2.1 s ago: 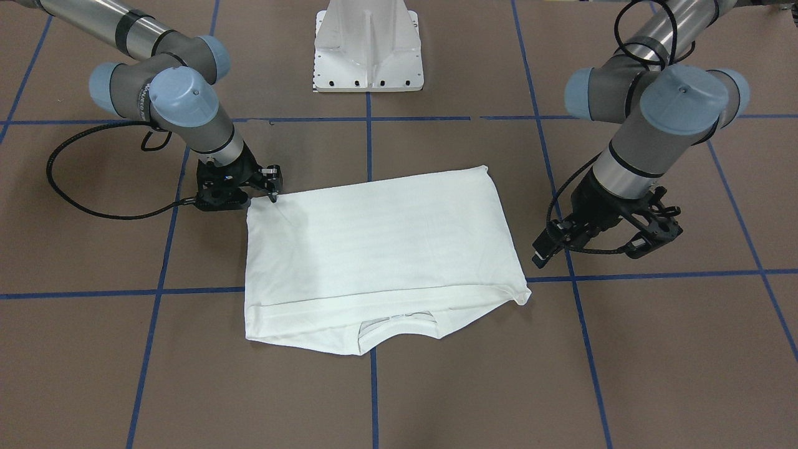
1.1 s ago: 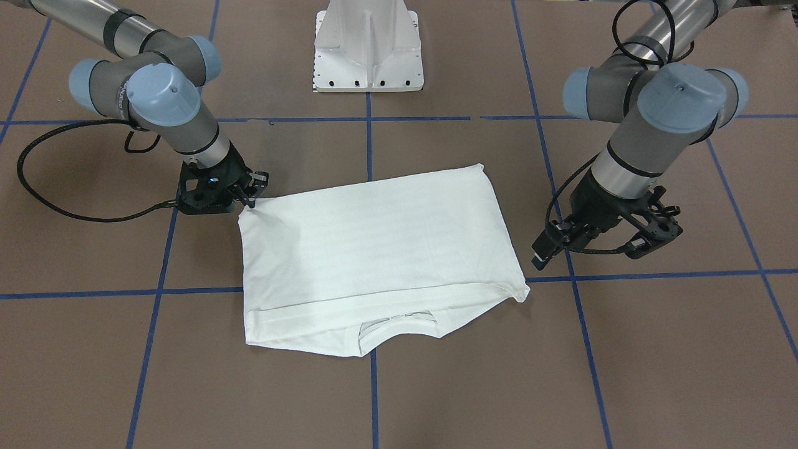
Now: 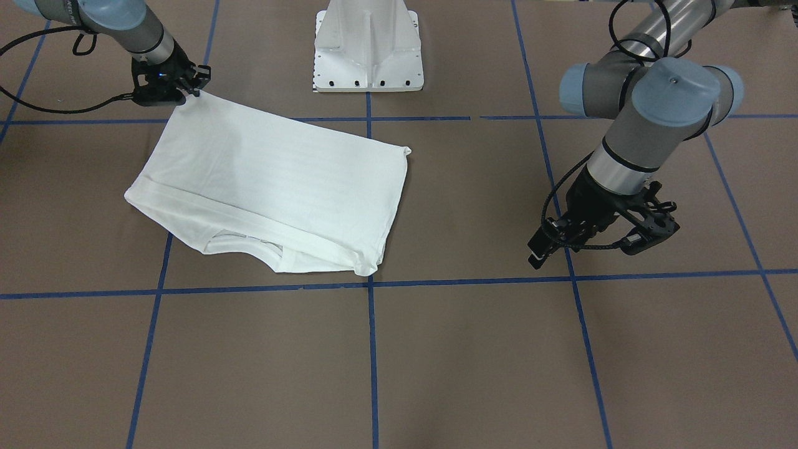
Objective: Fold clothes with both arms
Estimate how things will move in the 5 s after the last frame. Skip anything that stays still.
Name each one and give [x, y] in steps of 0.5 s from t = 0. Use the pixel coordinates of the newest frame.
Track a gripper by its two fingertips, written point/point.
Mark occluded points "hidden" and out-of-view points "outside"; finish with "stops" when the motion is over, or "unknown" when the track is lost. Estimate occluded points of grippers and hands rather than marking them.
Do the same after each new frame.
white folded T-shirt: [273, 185] [263, 157] [259, 146] [259, 145] [259, 145] [259, 145] [259, 145] [259, 145] [259, 145] [263, 146] [274, 153]
robot's left gripper: [571, 250]/[534, 265] [568, 249]/[531, 264] [560, 247]/[523, 260] [528, 228]/[489, 238] [453, 183]/[419, 195] [403, 144]/[371, 156] [397, 131]/[367, 143] [396, 132]/[368, 144] [390, 135]/[370, 143] [380, 141]/[378, 142] [385, 155]/[384, 155]
robot's right gripper: [196, 96]/[196, 96] [219, 48]/[218, 48] [245, 44]/[229, 43] [281, 79]/[243, 80] [244, 118]/[203, 121] [231, 127]/[188, 132] [229, 129]/[186, 133] stops

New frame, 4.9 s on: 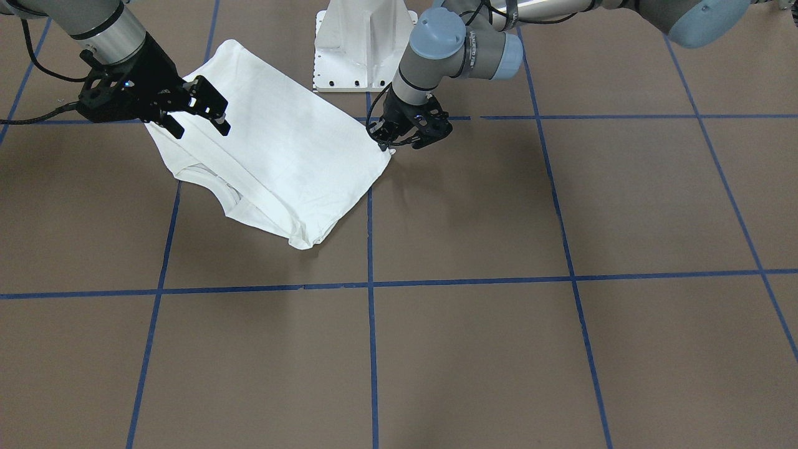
white folded T-shirt: [266, 147] [293, 168] [314, 196] [331, 228] [348, 260] [359, 278] stops
robot's left gripper: [382, 149]/[382, 149] [398, 177]/[397, 177] [423, 237]/[422, 238] [450, 308]/[449, 309] [434, 358]/[433, 358] [445, 370]/[420, 374] [481, 362]/[433, 370] [520, 313]/[475, 319] [556, 260]/[510, 264] [560, 242]/[515, 245] [563, 240]/[519, 244]
robot's right gripper: [227, 133]/[184, 136] [227, 137]/[184, 139] [229, 139]/[186, 141] [229, 140]/[187, 142] [229, 143]/[187, 145] [236, 145]/[193, 148] [248, 155]/[203, 159] [266, 162]/[219, 168] [290, 161]/[243, 169] [320, 153]/[277, 163] [342, 155]/[302, 164]

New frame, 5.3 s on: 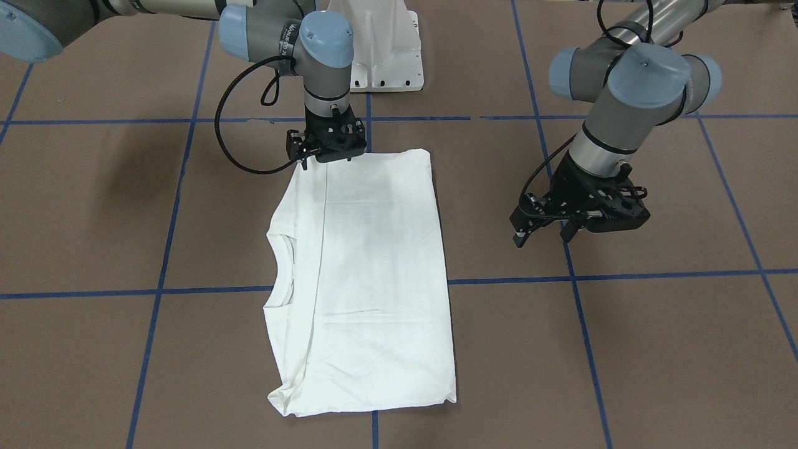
robot's left gripper: [562, 240]/[518, 244] [556, 241]/[513, 244] [553, 240]/[510, 244] [549, 239]/[506, 242] [544, 237]/[501, 240] [532, 233]/[490, 237] [521, 231]/[478, 233] [519, 231]/[476, 233] [520, 233]/[477, 235] [518, 239]/[476, 241] [518, 241]/[476, 243]
robot's right gripper: [346, 159]/[306, 167] [340, 164]/[300, 171] [332, 167]/[293, 174] [327, 168]/[288, 175] [321, 170]/[281, 177] [303, 176]/[262, 182] [273, 174]/[230, 179] [289, 182]/[244, 189] [317, 219]/[271, 228] [315, 239]/[271, 248] [307, 242]/[264, 251]

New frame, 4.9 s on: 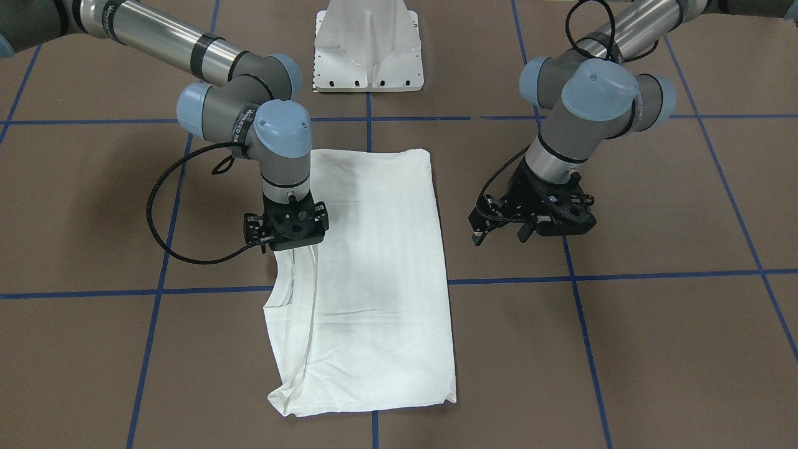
robot's left gripper: [518, 241]/[476, 243] [517, 241]/[475, 244] [513, 241]/[470, 243] [497, 229]/[456, 232] [452, 179]/[417, 187] [431, 158]/[400, 167] [427, 158]/[401, 167] [412, 162]/[410, 163] [409, 158]/[408, 158] [410, 154]/[408, 154] [410, 148]/[409, 148]
robot's right gripper: [309, 242]/[266, 250] [291, 247]/[246, 255] [238, 254]/[189, 264] [250, 237]/[201, 249] [263, 198]/[214, 210] [268, 185]/[220, 196] [269, 184]/[221, 195] [270, 183]/[222, 193] [291, 171]/[246, 174] [303, 164]/[262, 157] [310, 156]/[273, 144]

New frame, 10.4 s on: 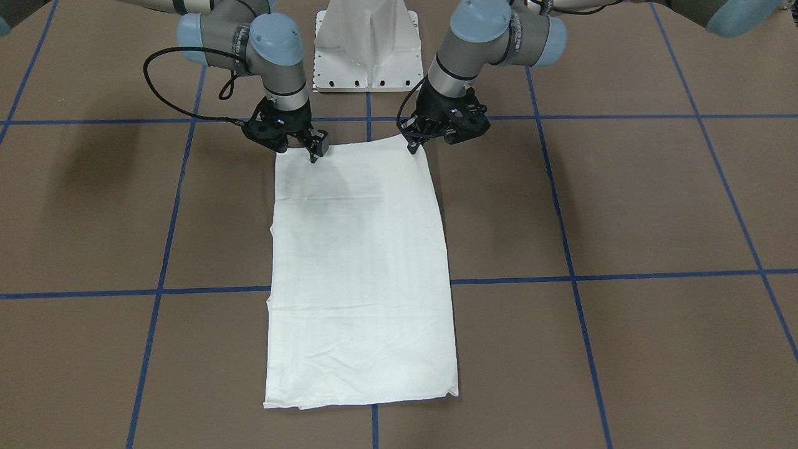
white folded T-shirt: [358, 276] [358, 276] [358, 276] [358, 274] [361, 261] [367, 231] [374, 200] [377, 218] [380, 242] [384, 256] [387, 266]
robot's left gripper: [412, 152]/[411, 152] [412, 152]/[411, 152] [412, 152]/[411, 152] [412, 152]/[410, 152] [411, 134]/[410, 135] [408, 92]/[406, 92] [412, 77]/[410, 77] [428, 127]/[427, 127] [442, 207]/[441, 208] [448, 254]/[446, 254] [458, 282]/[456, 282]
robot's right gripper: [313, 161]/[286, 148] [312, 162]/[291, 153] [305, 160]/[301, 158] [305, 159]/[304, 158] [306, 146]/[305, 146] [304, 110]/[303, 109] [310, 92]/[309, 92] [311, 130]/[310, 130] [316, 204]/[315, 204] [326, 262]/[325, 262] [323, 278]/[321, 277]

